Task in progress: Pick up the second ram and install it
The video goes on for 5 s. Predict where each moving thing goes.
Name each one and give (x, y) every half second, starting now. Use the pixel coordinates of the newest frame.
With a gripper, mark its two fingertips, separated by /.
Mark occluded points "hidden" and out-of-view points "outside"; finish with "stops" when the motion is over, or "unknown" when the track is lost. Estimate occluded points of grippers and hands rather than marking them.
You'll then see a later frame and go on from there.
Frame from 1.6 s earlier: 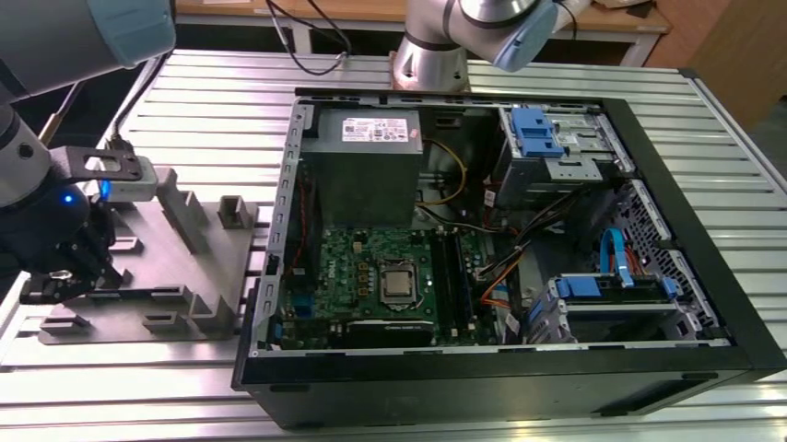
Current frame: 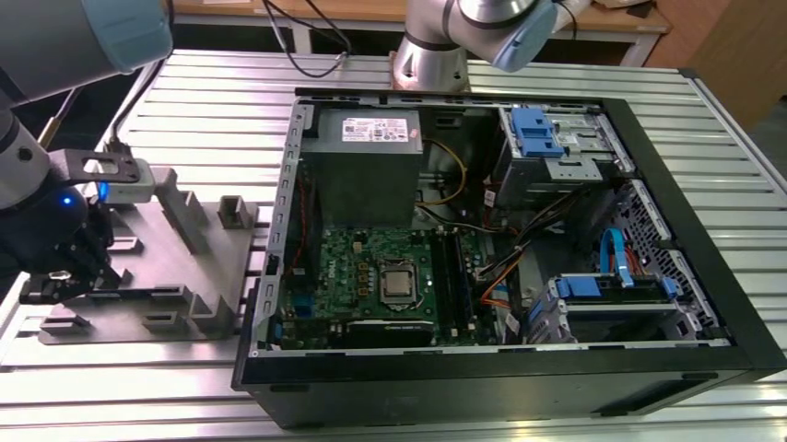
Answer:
gripper: (113, 297)/(113, 297) (114, 298)/(114, 298) (114, 298)/(114, 298) (115, 297)/(114, 299) (118, 288)/(110, 308) (120, 290)/(112, 309) stops

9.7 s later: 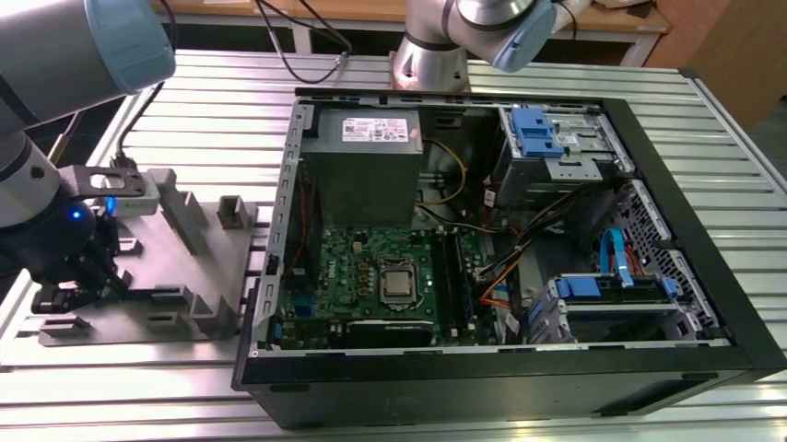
RAM stick: (123, 295) (123, 295) (123, 295) (123, 295) (122, 294) (122, 294) (118, 290) (114, 286) (110, 282) (105, 277) (99, 271)
gripper: (120, 304)/(120, 304) (120, 304)/(120, 304) (120, 304)/(120, 304) (120, 304)/(120, 304) (120, 304)/(120, 304) (120, 304)/(120, 304) (117, 302)/(117, 302) (113, 298)/(113, 298) (107, 293)/(107, 293) (102, 289)/(102, 289) (96, 284)/(96, 284)

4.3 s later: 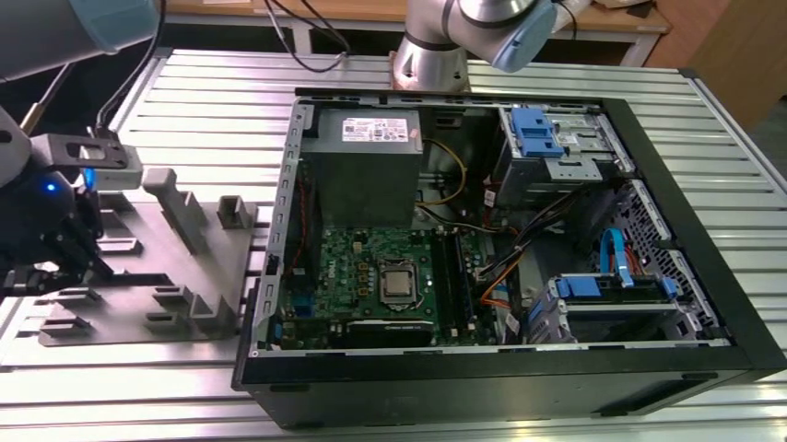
RAM stick: (107, 280) (101, 274) (96, 268) (91, 261) (86, 255) (81, 248) (74, 241) (67, 233) (59, 225) (55, 222) (53, 220)
gripper: (104, 291)/(104, 291) (99, 286)/(99, 286) (91, 279)/(91, 279) (85, 273)/(85, 273) (77, 267)/(77, 267) (71, 260)/(71, 260) (65, 254)/(65, 254) (57, 246)/(57, 246) (48, 239)/(48, 239) (41, 232)/(41, 232) (39, 230)/(39, 230)

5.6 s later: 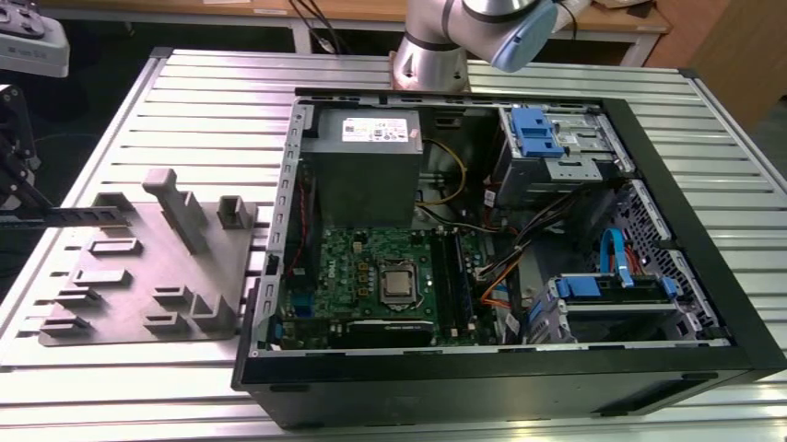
RAM stick: (49, 217) (45, 213) (40, 207) (32, 198) (21, 188) (17, 184) (19, 184) (27, 184) (41, 185) (58, 185) (76, 185)
gripper: (37, 230)/(37, 230) (35, 229)/(35, 229) (27, 221)/(27, 221) (16, 211)/(16, 211) (5, 202)/(5, 202) (2, 198)/(2, 198) (2, 198)/(2, 198) (10, 198)/(10, 198) (25, 198)/(25, 198) (43, 198)/(43, 198) (61, 197)/(61, 197)

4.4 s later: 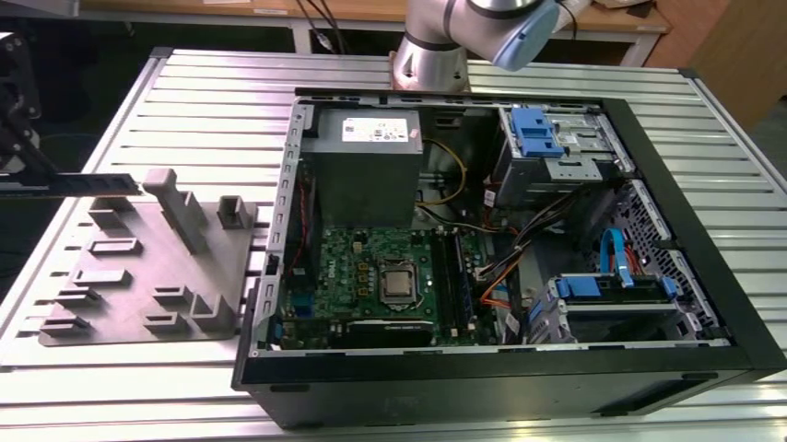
RAM stick: (54, 185) (72, 185) (90, 185) (111, 185) (134, 185) (157, 185) (178, 186) (200, 187) (223, 187) (245, 187) (268, 187)
gripper: (39, 198)/(39, 198) (58, 197)/(58, 197) (78, 197)/(78, 197) (101, 197)/(101, 197) (123, 197)/(123, 197) (147, 196)/(147, 196) (171, 196)/(171, 196) (194, 196)/(194, 196) (215, 196)/(215, 196) (238, 195)/(238, 195) (261, 195)/(261, 195)

